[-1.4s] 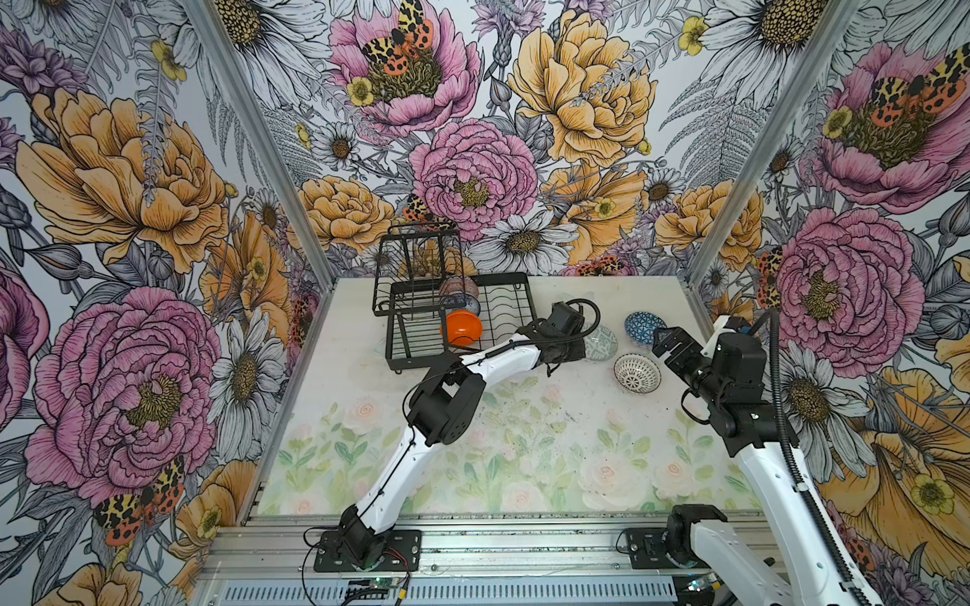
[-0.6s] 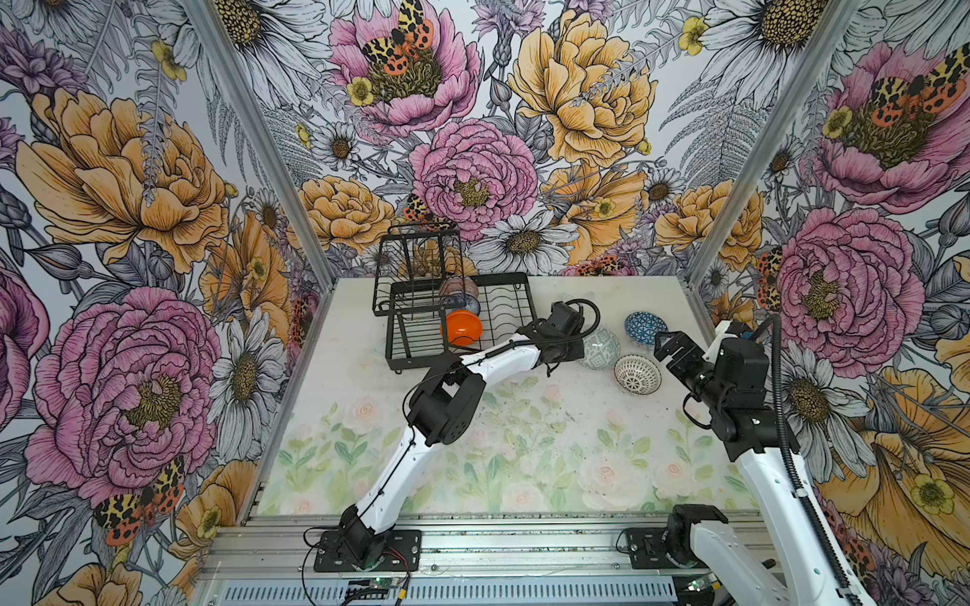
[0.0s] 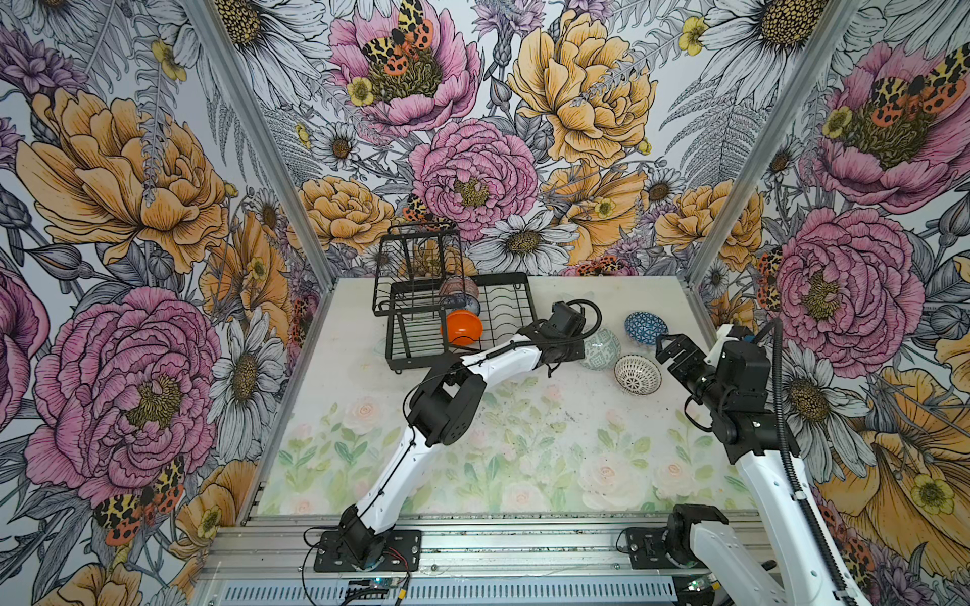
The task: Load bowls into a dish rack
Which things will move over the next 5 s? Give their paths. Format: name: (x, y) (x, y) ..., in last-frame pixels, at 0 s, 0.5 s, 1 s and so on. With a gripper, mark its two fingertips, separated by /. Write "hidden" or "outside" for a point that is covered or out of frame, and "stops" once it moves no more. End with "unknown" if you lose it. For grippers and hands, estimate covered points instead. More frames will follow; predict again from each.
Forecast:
pale green patterned bowl: (599, 347) (588, 333) (578, 319) (571, 306) (564, 291) (555, 287) (546, 285) (537, 283) (542, 281) (547, 280) (554, 278)
left gripper: (588, 351)/(585, 345) (578, 342)/(574, 336) (567, 332)/(563, 326) (558, 323)/(553, 317) (548, 310)/(542, 307) (542, 307)/(535, 305) (537, 305)/(529, 303) (532, 303)/(523, 302) (530, 301)/(517, 305) (525, 299)/(508, 306) (518, 298)/(498, 305)
right gripper: (661, 335)/(656, 358) (656, 320)/(657, 344) (651, 305)/(657, 331) (629, 285)/(639, 315) (596, 274)/(600, 298) (578, 272)/(582, 291) (560, 269)/(566, 284) (542, 267)/(550, 278) (545, 269)/(552, 277) (550, 270)/(556, 277) (556, 270)/(561, 277)

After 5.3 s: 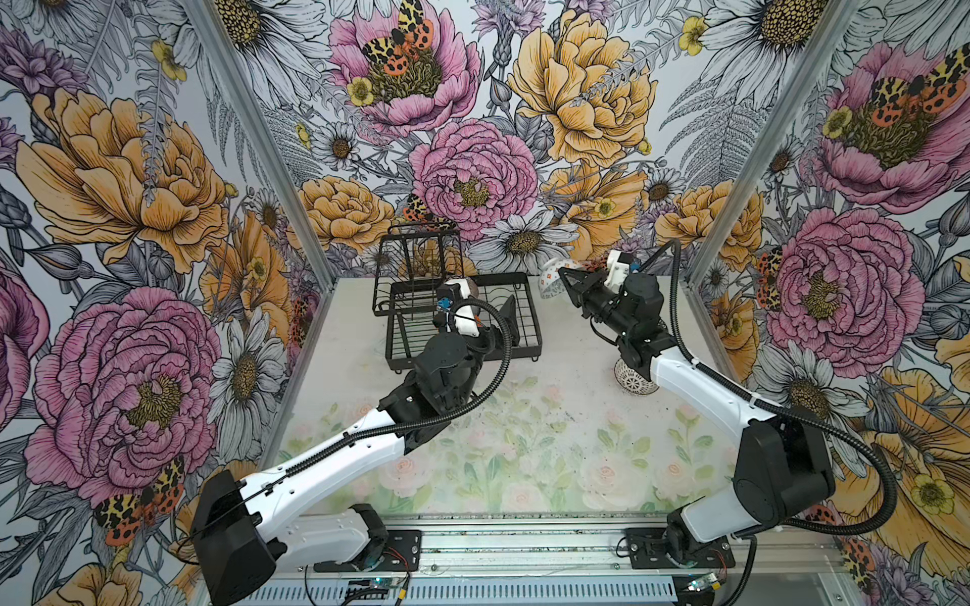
pale green patterned bowl: (558, 277) (540, 272) (522, 267) (507, 267) (500, 276) (499, 281) stops
left gripper: (514, 297)/(491, 305) (504, 286)/(488, 295) (494, 276)/(484, 285) (486, 267)/(480, 278) stops
right gripper: (559, 270)/(564, 277) (540, 266)/(544, 273) (521, 262)/(524, 269) (506, 261)/(509, 268) (500, 266)/(503, 274) (498, 270)/(501, 278) (497, 272)/(500, 279) stops

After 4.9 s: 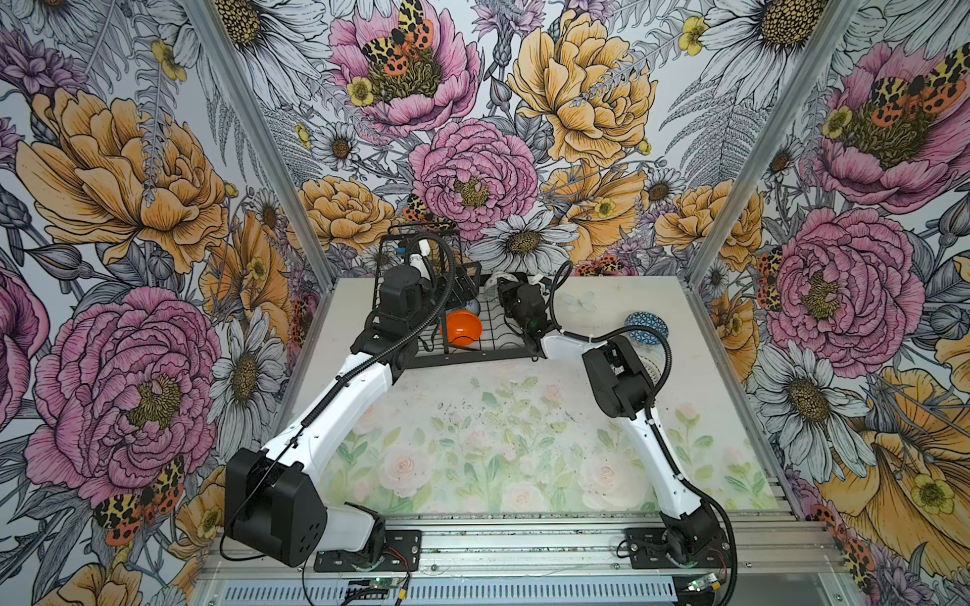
left gripper: (480, 264)/(476, 276) (480, 264)/(476, 276) (480, 264)/(476, 276) (482, 264)/(477, 276) (495, 272)/(489, 287) (527, 296)/(521, 314) (563, 324)/(557, 339) (599, 351)/(593, 364) (627, 371)/(620, 381) stops
right gripper: (497, 277)/(500, 286) (497, 277)/(500, 287) (497, 277)/(500, 288) (500, 274)/(503, 288) (516, 274)/(520, 291) (550, 277)/(554, 297) (593, 287)/(595, 308) (635, 297)/(635, 320) (648, 312)/(645, 336) (659, 318)/(655, 342) (661, 322)/(656, 345)

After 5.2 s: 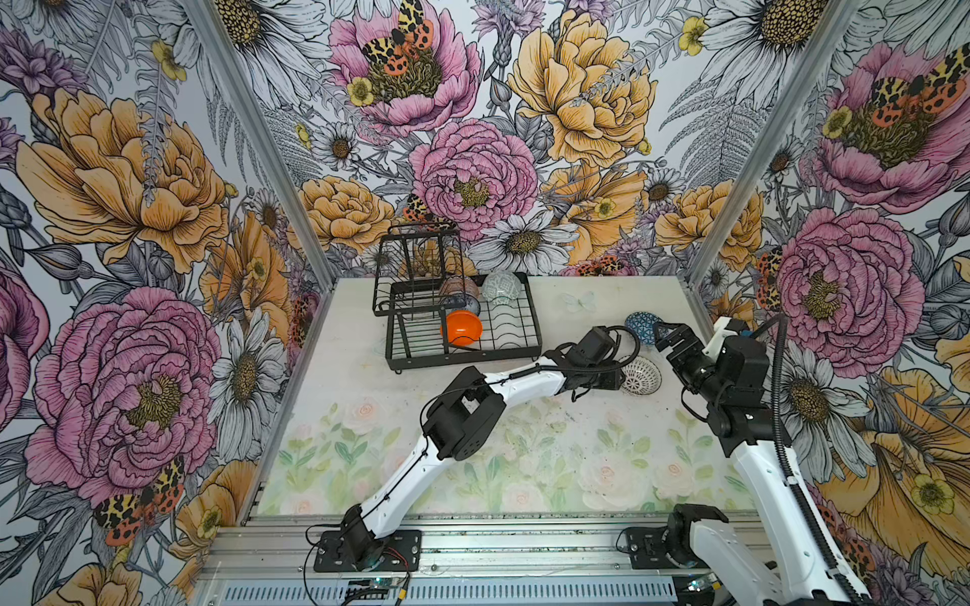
white bowl with brown pattern: (638, 376) (638, 379) (636, 381) (636, 383) (624, 384) (599, 359) (575, 331) (569, 317) (563, 316) (558, 314) (553, 314)
left gripper: (626, 377)/(621, 379) (623, 377)/(620, 377) (621, 379)/(618, 378) (622, 382)/(619, 381) (610, 386)/(607, 384) (586, 369)/(583, 364) (561, 346)/(557, 342) (554, 336)/(549, 332) (548, 335)/(544, 330) (542, 332)/(538, 327) (538, 329)/(534, 324)
right gripper: (661, 323)/(656, 345) (662, 323)/(659, 347) (664, 325)/(661, 348) (665, 327)/(662, 349) (664, 326)/(662, 349) (654, 316)/(659, 340) (623, 300)/(631, 329) (591, 280)/(598, 309) (578, 268)/(582, 297) (575, 263)/(578, 293) (562, 274)/(567, 300)

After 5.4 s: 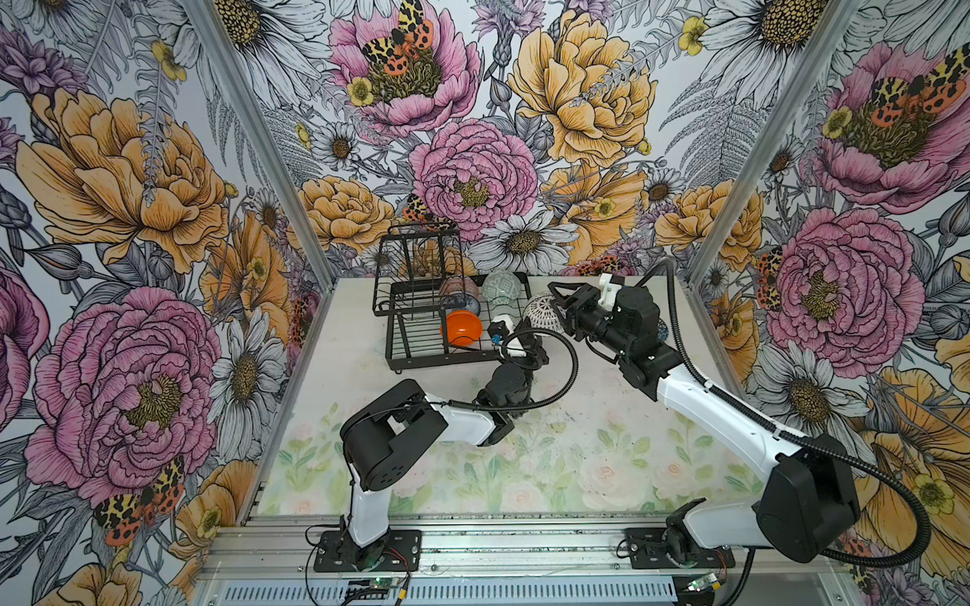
white bowl with brown pattern: (547, 315) (541, 311) (543, 304) (546, 298) (544, 288) (526, 289) (509, 291) (502, 290) (502, 292) stops
left gripper: (533, 329)/(527, 324) (528, 326)/(522, 322) (532, 322)/(516, 325) (531, 317)/(507, 327) (509, 311)/(486, 322) (487, 309)/(471, 315) (480, 306)/(468, 312) stops
right gripper: (549, 285)/(553, 305) (542, 293)/(547, 303) (543, 293)/(547, 301) (545, 290)/(549, 298) (543, 283)/(547, 291) (523, 286)/(527, 293) (506, 287)/(510, 294) (499, 284)/(503, 292) (498, 288)/(502, 295) stops

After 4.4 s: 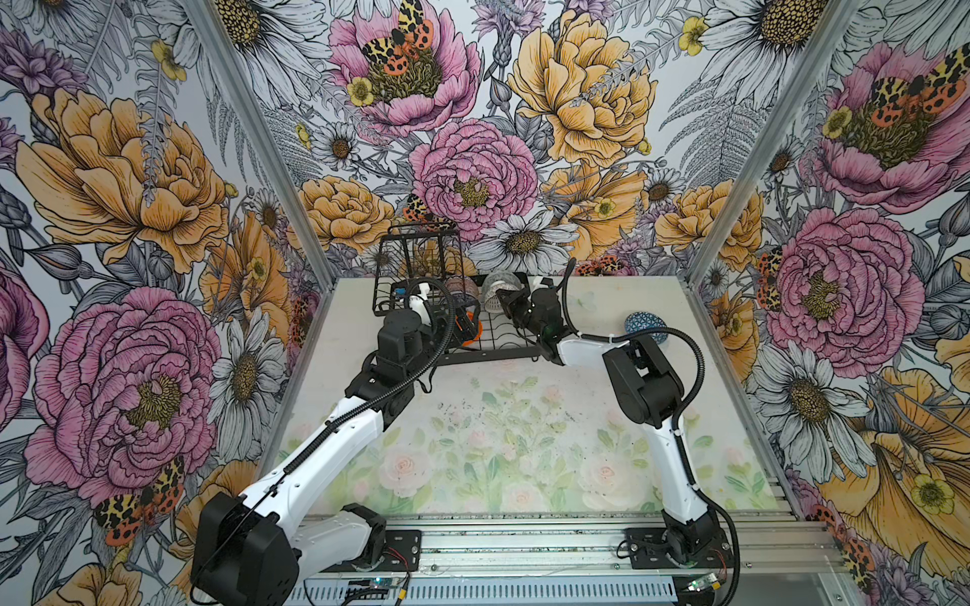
left gripper: (477, 301)/(465, 309) (477, 301)/(465, 309) (477, 301)/(465, 309) (477, 301)/(465, 309) (477, 301)/(465, 309) (477, 301)/(465, 309) (477, 301)/(465, 309) (477, 301)/(465, 309) (479, 304)/(466, 311) (493, 311)/(480, 320) (512, 317)/(499, 327)
right gripper: (497, 291)/(502, 298) (496, 293)/(501, 301) (496, 295)/(500, 303) (496, 297)/(500, 304) (496, 297)/(500, 305) (497, 294)/(502, 305) (501, 290)/(506, 306) (504, 287)/(510, 306) (508, 284)/(515, 305) (533, 278)/(541, 299) (567, 275)/(574, 296)

